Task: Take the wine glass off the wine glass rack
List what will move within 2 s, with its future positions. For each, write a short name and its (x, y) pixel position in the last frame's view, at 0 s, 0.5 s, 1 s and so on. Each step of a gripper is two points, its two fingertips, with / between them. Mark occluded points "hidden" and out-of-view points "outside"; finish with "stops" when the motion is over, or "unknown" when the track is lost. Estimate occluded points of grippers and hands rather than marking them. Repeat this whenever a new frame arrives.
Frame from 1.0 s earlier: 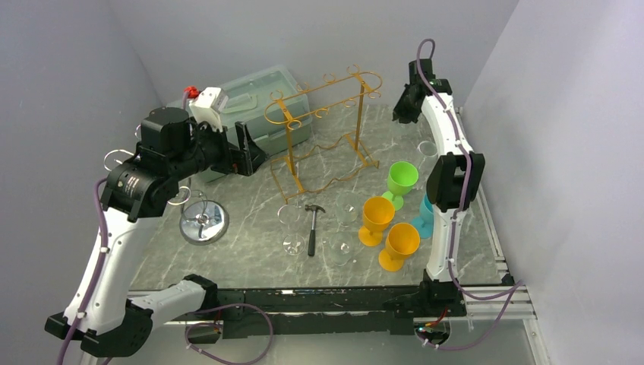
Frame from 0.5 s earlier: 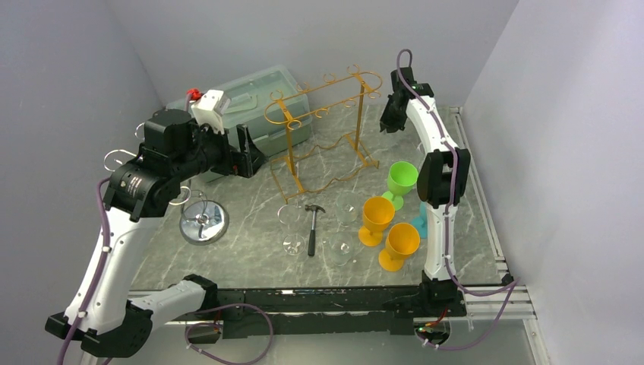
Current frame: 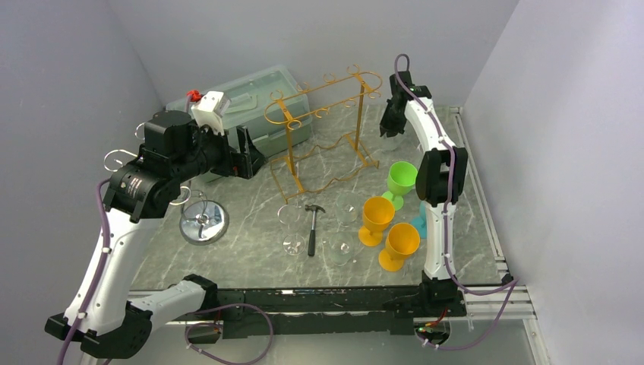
robot's left gripper: (237, 152)/(267, 159) (237, 152)/(267, 159) (237, 152)/(267, 158) (242, 144)/(271, 148) (230, 124)/(263, 126)
robot's right gripper: (384, 137)/(385, 137) (382, 130)/(389, 133) (381, 123)/(390, 127) (391, 99)/(407, 107) (396, 95)/(424, 110)

